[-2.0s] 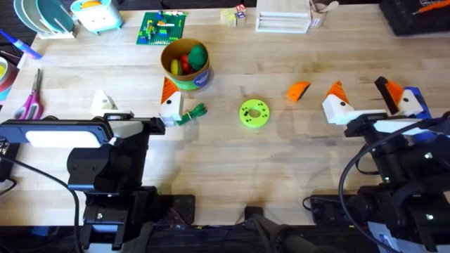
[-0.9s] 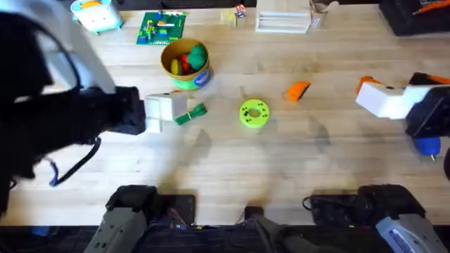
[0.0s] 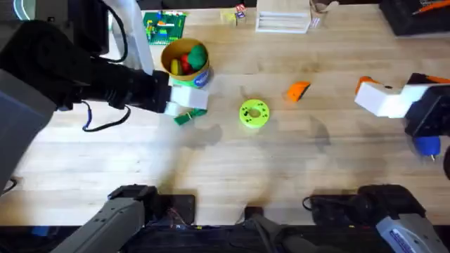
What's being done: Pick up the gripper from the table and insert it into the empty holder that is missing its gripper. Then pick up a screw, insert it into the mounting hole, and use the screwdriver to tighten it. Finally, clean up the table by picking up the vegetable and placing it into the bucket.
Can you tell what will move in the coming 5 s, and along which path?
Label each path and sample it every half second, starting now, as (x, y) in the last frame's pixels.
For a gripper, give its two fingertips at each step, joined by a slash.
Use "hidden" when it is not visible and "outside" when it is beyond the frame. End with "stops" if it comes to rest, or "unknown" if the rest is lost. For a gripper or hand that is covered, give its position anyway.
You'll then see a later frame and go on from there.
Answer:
left gripper: (152, 79)/(201, 96) (157, 73)/(206, 92) (158, 72)/(207, 91) (195, 32)/(254, 51) (191, 32)/(252, 74) (178, 79)/(238, 110) (178, 83)/(238, 113) (178, 87)/(237, 116) (186, 92)/(241, 126) (197, 97)/(248, 140) (204, 101)/(252, 149)
right gripper: (362, 77)/(412, 74) (362, 77)/(412, 74) (362, 77)/(412, 74) (362, 77)/(412, 74) (362, 77)/(412, 74) (362, 77)/(412, 74) (362, 77)/(412, 74) (362, 77)/(412, 74) (354, 79)/(402, 73) (340, 81)/(385, 71) (326, 84)/(366, 72)

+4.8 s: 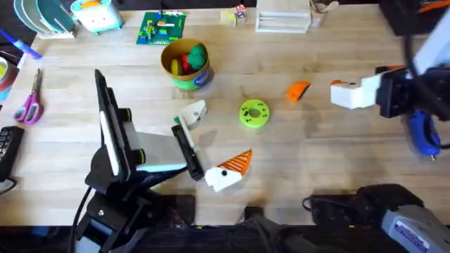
orange gripper fingertip: (299, 91) (298, 91) (298, 91) (294, 91) (277, 89) (253, 92) (227, 102) (220, 106) (219, 107) (212, 112) (204, 111)
left gripper: (204, 100)/(252, 149) (204, 101)/(252, 149) (204, 101)/(252, 149) (205, 101)/(252, 150) (205, 101)/(252, 150) (205, 101)/(252, 149) (204, 102)/(252, 147) (203, 101)/(251, 146) (202, 100)/(251, 145) (200, 100)/(249, 141) (196, 99)/(247, 135)
right gripper: (332, 82)/(375, 70) (317, 87)/(351, 75) (303, 92)/(326, 80) (289, 94)/(303, 85) (278, 88)/(285, 88) (260, 87)/(262, 93) (237, 94)/(240, 102) (231, 97)/(234, 106) (229, 98)/(233, 107) (222, 100)/(227, 110) (213, 100)/(217, 109)

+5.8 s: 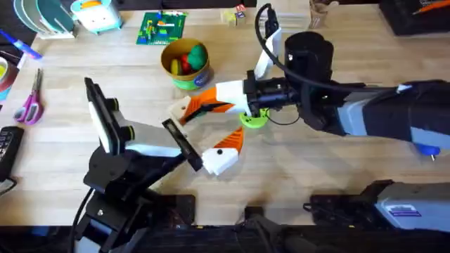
orange gripper fingertip: (192, 110) (191, 109) (193, 111) (202, 113) (207, 114) stops
left gripper: (190, 97)/(243, 126) (187, 96)/(240, 123) (191, 97)/(244, 127) (213, 104)/(248, 135) (226, 108)/(250, 139) stops
right gripper: (198, 99)/(202, 108) (194, 98)/(198, 107) (198, 98)/(203, 108) (199, 98)/(208, 110) (214, 91)/(225, 101) (238, 81)/(250, 84) (240, 114)/(253, 91) (240, 122)/(249, 101) (239, 119)/(247, 105) (240, 116)/(246, 107) (241, 111)/(247, 103)

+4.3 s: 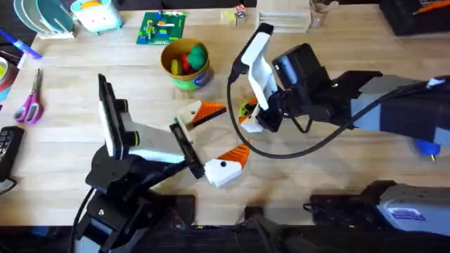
small black screw: (246, 113) (246, 108) (247, 103) (232, 91) (207, 75) (191, 78) hidden hidden hidden hidden (192, 111)
right gripper: (240, 118)/(246, 109) (241, 113)/(246, 105) (242, 108)/(247, 101) (228, 97)/(232, 89) (203, 81)/(207, 73) (186, 83)/(191, 75) (185, 97)/(189, 90) (185, 103)/(189, 97) (186, 111)/(191, 103) (198, 115)/(209, 94) (217, 114)/(237, 73)

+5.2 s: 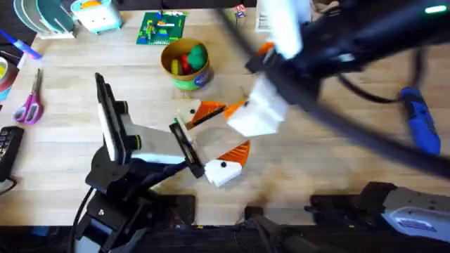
orange gripper fingertip: (207, 114) (212, 121) (218, 128) stops
small black screw: (192, 111) (197, 119) (202, 128) stops
left gripper: (226, 107)/(250, 139) (231, 114)/(243, 131) (236, 122)/(237, 124) stops
right gripper: (225, 113)/(247, 65) (287, 125)/(313, 74) (349, 137)/(379, 84) (390, 79)/(431, 53) (414, 64)/(449, 54) (415, 83)/(449, 83) (416, 99)/(443, 103) (401, 104)/(431, 108) (398, 107)/(430, 110) (401, 108)/(430, 110) (402, 109)/(429, 111)

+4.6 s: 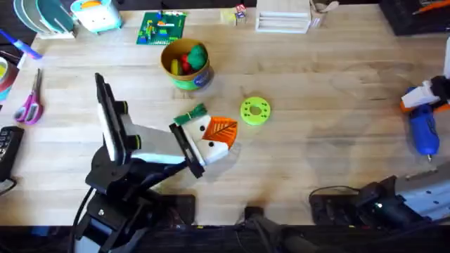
blue electric screwdriver: (422, 122) (420, 123) (429, 103) (442, 72) (400, 57) (328, 31) (233, 38) (192, 51) (185, 54) (184, 55) (182, 56)
right gripper: (401, 108)/(430, 110) (402, 109)/(429, 111) (414, 89)/(441, 91) outside (382, 41)/(399, 32) (324, 14)/(340, 11) (216, 16)/(230, 4) (169, 41)/(190, 4) (162, 51)/(182, 10) (162, 55)/(181, 16) (161, 56)/(179, 19)

